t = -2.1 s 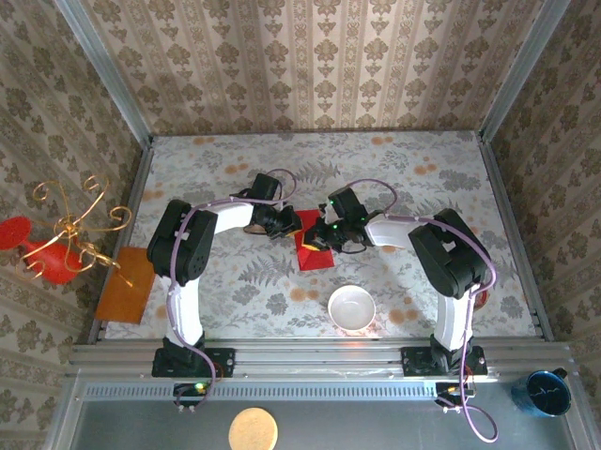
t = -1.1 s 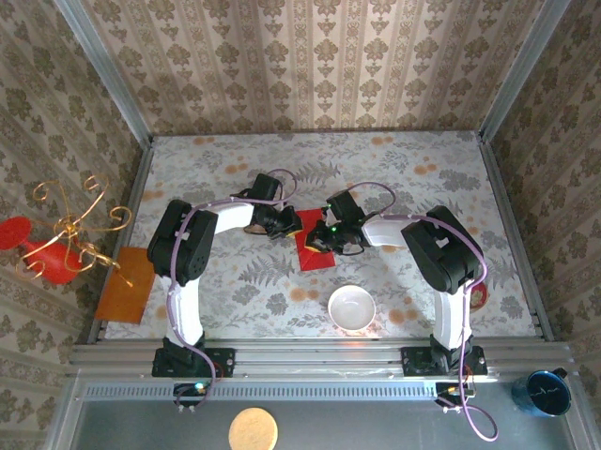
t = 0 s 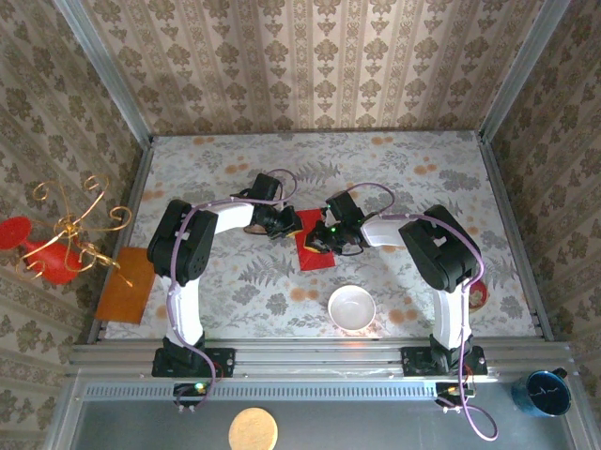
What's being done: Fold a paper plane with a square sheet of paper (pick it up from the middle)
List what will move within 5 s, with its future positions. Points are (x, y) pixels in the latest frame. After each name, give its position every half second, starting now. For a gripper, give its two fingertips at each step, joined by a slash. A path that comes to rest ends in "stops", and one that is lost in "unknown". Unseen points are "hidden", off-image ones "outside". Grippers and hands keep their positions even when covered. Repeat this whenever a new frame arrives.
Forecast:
robot's left gripper: (300, 231)/(302, 229) (300, 231)/(302, 229) (286, 215)/(290, 213) (274, 224)/(279, 221) (289, 227)/(292, 226) (302, 239)/(303, 239) (302, 241)/(302, 241) (303, 241)/(303, 240) (303, 240)/(303, 240) (308, 245)/(310, 244) (311, 260)/(314, 259)
robot's right gripper: (306, 245)/(307, 245) (307, 246)/(307, 246) (304, 243)/(308, 246) (300, 240)/(309, 245) (306, 244)/(308, 245) (307, 245)/(308, 246) (308, 245)/(308, 245) (312, 239)/(313, 240) (320, 237)/(321, 237) stops

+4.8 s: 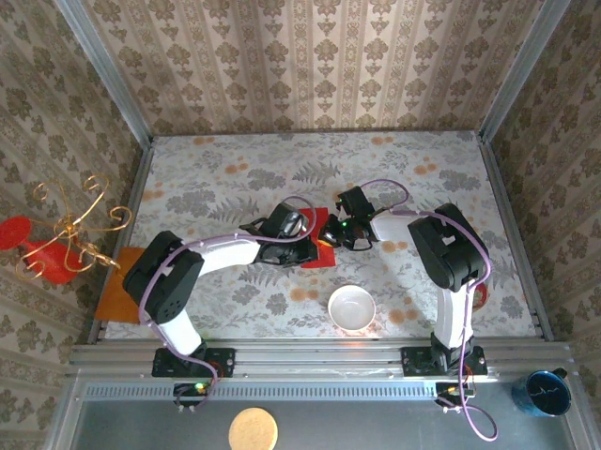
robot's left gripper: (314, 257)/(316, 256) (309, 261)/(311, 260) (307, 260)/(309, 260) (306, 261)/(307, 260) (305, 256)/(306, 256) (303, 261)/(304, 261) stops
robot's right gripper: (321, 238)/(322, 238) (322, 238)/(322, 238) (322, 238)/(322, 238) (322, 238)/(322, 238) (322, 238)/(322, 238) (322, 236)/(323, 237) (312, 238)/(313, 238) (310, 251)/(311, 251) (310, 250)/(311, 250) (312, 248)/(313, 249) (338, 226)/(338, 226)

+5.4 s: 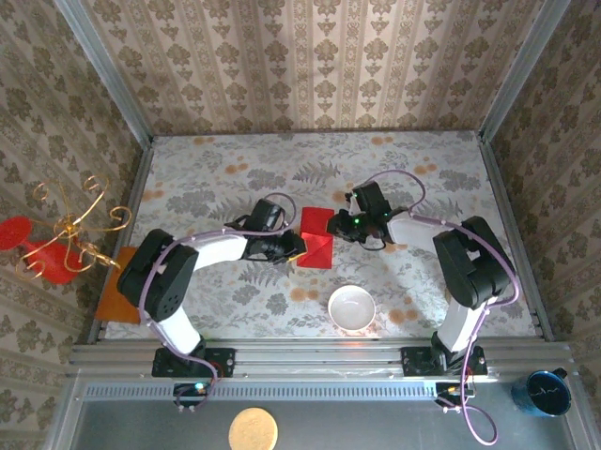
red paper sheet: (316, 237) (316, 237) (316, 237) (316, 237) (316, 236) (315, 223) (313, 210) (309, 202) (309, 199) (310, 195) (300, 198)
robot's left gripper: (301, 253)/(305, 251) (304, 239)/(309, 236) (302, 241)/(307, 238) (302, 241)/(307, 238) (302, 241)/(307, 238) (302, 240)/(306, 237) (284, 226)/(297, 215) (292, 215)/(303, 202) (300, 210)/(305, 203) (301, 209)/(303, 205) (296, 214)/(297, 213)
robot's right gripper: (329, 228)/(333, 230) (327, 228)/(335, 234) (323, 235)/(330, 240) (322, 236)/(329, 242) (319, 233)/(324, 237) (317, 237)/(319, 238) (319, 211)/(319, 212) (311, 197)/(311, 198) (313, 192)/(314, 193) (314, 192)/(315, 194) (337, 189)/(345, 198)

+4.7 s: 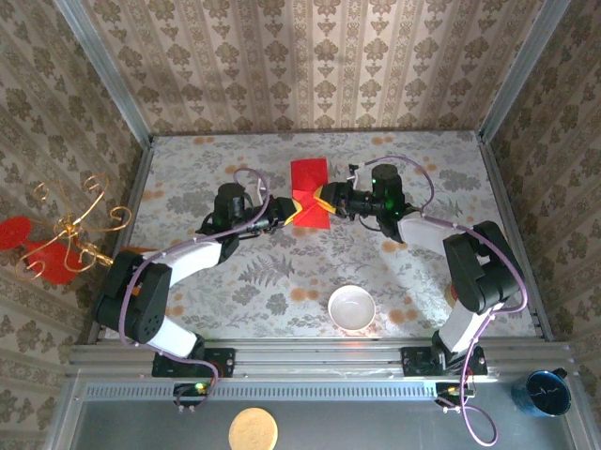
red paper sheet: (310, 193) (294, 201) (298, 209) (302, 218) (306, 224) (306, 224) (307, 226) (312, 233) stops
robot's left gripper: (300, 209)/(301, 207) (293, 207)/(295, 207) (275, 202)/(276, 202) (302, 223)/(306, 225) (307, 232)/(324, 234) (266, 233)/(289, 228) (262, 233)/(290, 225) (267, 235)/(294, 227) (284, 248)/(304, 239) (289, 257)/(303, 250) (298, 251)/(307, 246)
robot's right gripper: (316, 193)/(319, 198) (353, 185)/(364, 196) (374, 191)/(390, 201) (390, 193)/(406, 204) (377, 202)/(392, 213) (314, 223)/(323, 227) (304, 232)/(313, 235) (310, 240)/(319, 240) (318, 231)/(325, 234) (320, 237)/(327, 240) (321, 237)/(327, 240)

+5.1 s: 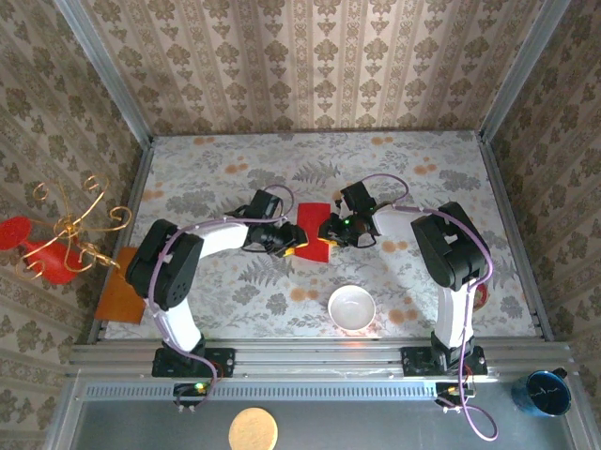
red paper sheet: (313, 233) (313, 233) (314, 232) (313, 229) (311, 224) (311, 223) (310, 223) (307, 229) (304, 239) stops
robot's left gripper: (298, 248)/(306, 243) (297, 239)/(303, 234) (302, 236)/(303, 235) (302, 232)/(303, 232) (301, 227)/(301, 227) (301, 226)/(301, 226) (301, 226)/(301, 226) (281, 224)/(287, 218) (300, 221)/(304, 219) (302, 231)/(304, 230) (303, 230)/(304, 230)
robot's right gripper: (321, 237)/(327, 240) (321, 237)/(327, 240) (321, 235)/(328, 238) (322, 224)/(335, 224) (301, 250)/(314, 237) (305, 244)/(313, 233) (308, 238)/(312, 233) (307, 246)/(307, 245) (304, 258)/(304, 258) (304, 258)/(304, 258) (310, 253)/(311, 253)

